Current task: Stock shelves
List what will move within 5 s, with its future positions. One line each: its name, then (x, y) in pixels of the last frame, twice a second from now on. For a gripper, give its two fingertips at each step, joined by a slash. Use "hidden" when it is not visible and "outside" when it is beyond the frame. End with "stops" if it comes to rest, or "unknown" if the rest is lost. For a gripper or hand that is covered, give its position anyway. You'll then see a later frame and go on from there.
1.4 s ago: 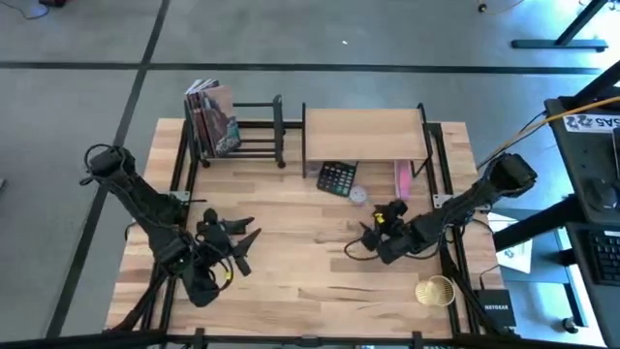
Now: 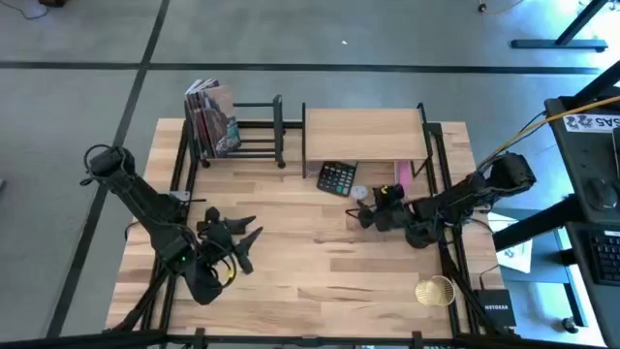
small jar with white lid: (358, 195) (357, 195) (356, 195) (346, 212) (321, 255) (268, 276) (233, 284) (229, 278) stops
left gripper: (256, 216)/(263, 227) (256, 216)/(263, 227) (256, 216)/(263, 227) (256, 218)/(263, 229) (258, 222)/(263, 233) (254, 232)/(259, 243) (251, 239)/(255, 250) (249, 241)/(254, 251) (246, 243)/(251, 254) (244, 246)/(248, 258) (244, 246)/(247, 258)
right gripper: (356, 202)/(373, 192) (354, 201)/(369, 190) (351, 199)/(365, 189) (340, 218)/(350, 204) (317, 266)/(318, 242) (263, 286)/(265, 265) (227, 293)/(230, 274) (221, 285)/(224, 269) (229, 286)/(230, 268) (255, 283)/(258, 264) (290, 269)/(303, 253)

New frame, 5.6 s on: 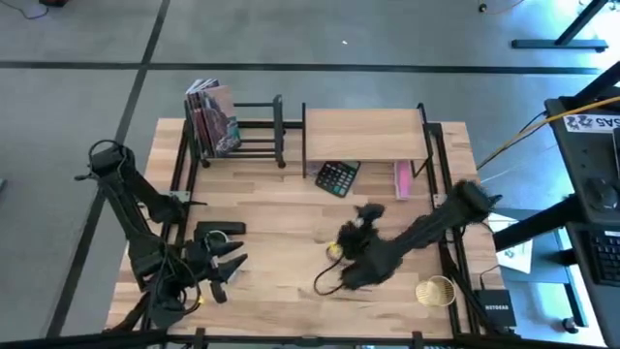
pink rectangular pack: (402, 178) (402, 178) (402, 178) (402, 178) (401, 178) (400, 178) (395, 179) (376, 196) (368, 235) (384, 258) (392, 260)
right gripper: (347, 233)/(364, 219) (394, 194)/(412, 185) (394, 180)/(413, 174) (393, 178)/(411, 174) (394, 177)/(409, 174) (394, 176)/(407, 174) (389, 179)/(400, 175) (373, 202)/(382, 194) (371, 243)/(378, 232) (389, 264)/(393, 252) (395, 266)/(398, 253)

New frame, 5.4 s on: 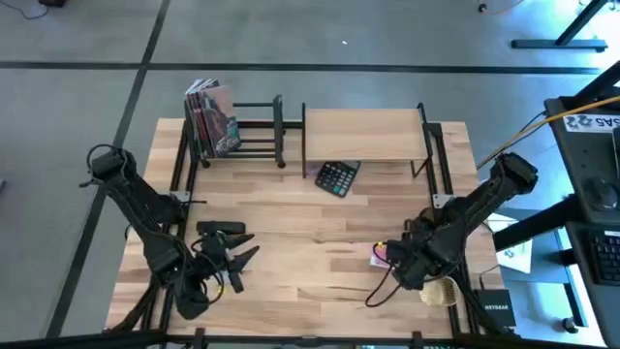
black calculator: (337, 175) (337, 175) (337, 175) (337, 175) (337, 175) (337, 175) (336, 176) (330, 179) (328, 195) (328, 215) (319, 251)
right gripper: (399, 268)/(403, 253) (384, 238)/(392, 226) (369, 208)/(380, 199) (356, 183)/(370, 176) (355, 177)/(366, 168) (352, 172)/(359, 162) (345, 170)/(349, 160) (341, 172)/(343, 167) (340, 187)/(342, 183) (341, 205)/(343, 202) (329, 236)/(330, 232)

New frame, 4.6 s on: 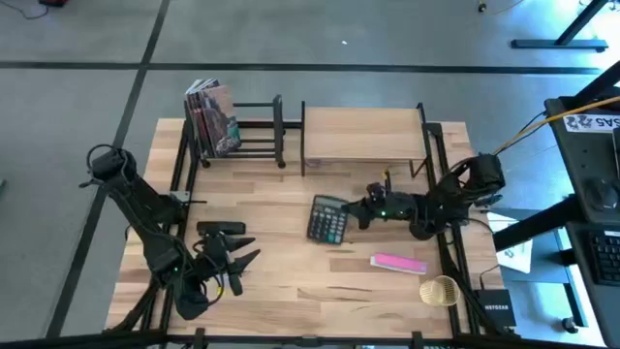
pink rectangular pack: (398, 264) (398, 264) (400, 264) (410, 265) stops
black calculator: (327, 219) (321, 258) (335, 285) (350, 279) (360, 276) (364, 270) stops
right gripper: (341, 208)/(343, 206) (331, 242)/(332, 238) (342, 266)/(341, 262) (357, 261)/(356, 257) (365, 257)/(364, 253) (369, 251)/(367, 247) (366, 258)/(364, 248) (342, 228)/(348, 214) (333, 210)/(342, 198) (324, 193)/(335, 181) (316, 177)/(330, 167)

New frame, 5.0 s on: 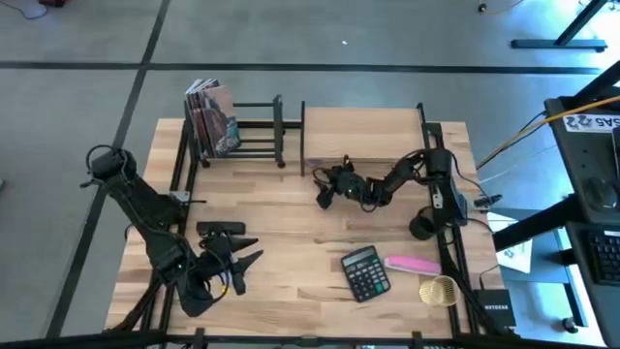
right gripper: (316, 177)/(330, 167) (315, 172)/(330, 162) (311, 175)/(323, 160) (310, 179)/(321, 162) (310, 188)/(317, 170) (312, 170)/(326, 159) (314, 163)/(328, 156) (313, 162)/(328, 156) (312, 162)/(328, 155) (311, 177)/(329, 171) (307, 171)/(322, 161)

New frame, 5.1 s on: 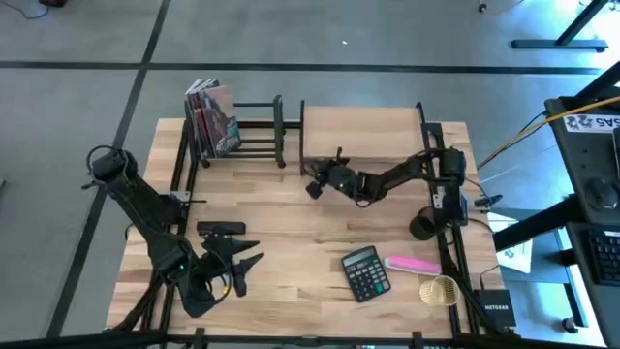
small clear plastic jar: (311, 159) (311, 161) (316, 163) (320, 163) (321, 163) (321, 163) (321, 163) (321, 163) (320, 163) (322, 169) (326, 178)
right gripper: (306, 169)/(321, 158) (305, 166)/(319, 157) (311, 170)/(326, 161) (322, 181)/(337, 172) (323, 188)/(338, 177) (314, 185)/(331, 171) (314, 175)/(332, 166) (313, 168)/(331, 161) (313, 166)/(329, 159) (315, 173)/(330, 164) (319, 183)/(334, 174)

